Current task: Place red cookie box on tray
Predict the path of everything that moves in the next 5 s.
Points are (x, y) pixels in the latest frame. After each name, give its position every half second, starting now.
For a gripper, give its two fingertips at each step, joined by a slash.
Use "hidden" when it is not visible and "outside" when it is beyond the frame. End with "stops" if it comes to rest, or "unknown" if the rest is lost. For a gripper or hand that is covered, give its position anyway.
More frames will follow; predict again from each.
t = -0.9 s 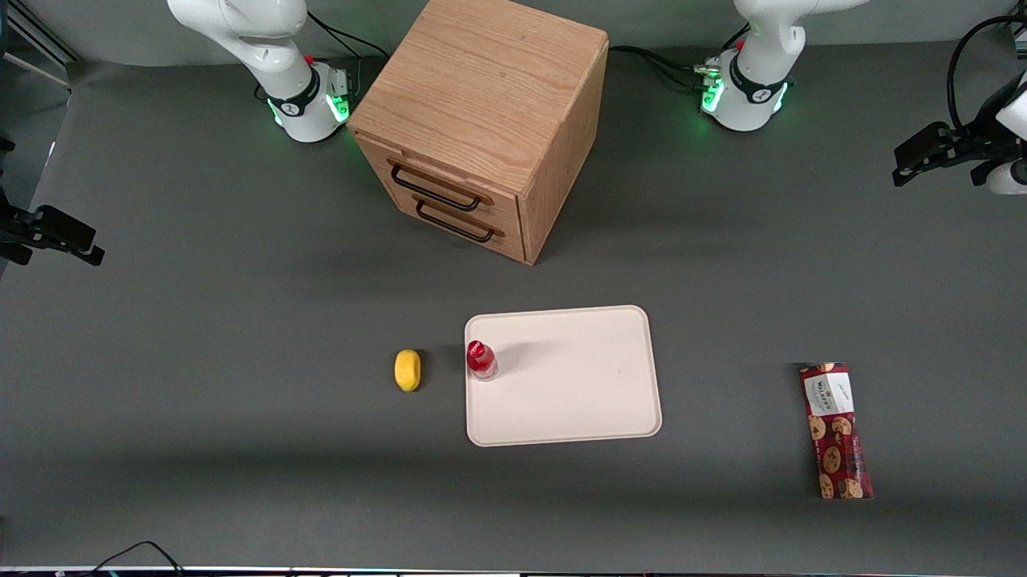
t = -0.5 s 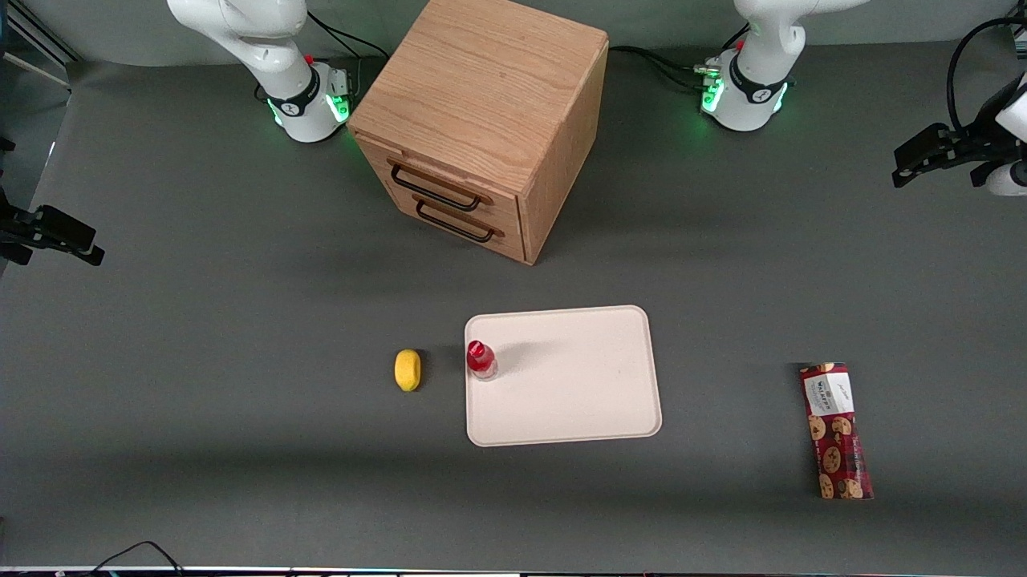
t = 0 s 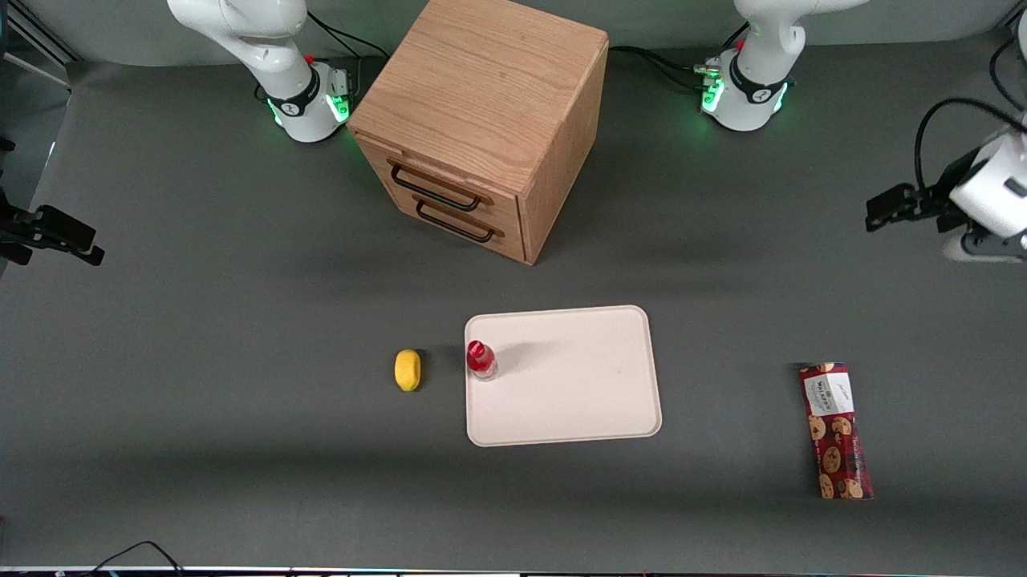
red cookie box: (836, 431) (836, 431) (836, 431) (836, 431) (835, 431) (823, 426) (773, 405) (724, 384) (663, 379) (638, 370) (637, 367)
gripper: (869, 229)/(935, 230) (864, 340)/(926, 341) (841, 418)/(895, 419) (819, 435)/(868, 437) (825, 438)/(842, 438) (831, 434)/(834, 434) (834, 406)/(837, 406) (740, 381)/(743, 380) (656, 387)/(658, 387) (635, 377)/(637, 377) (624, 376)/(646, 373)

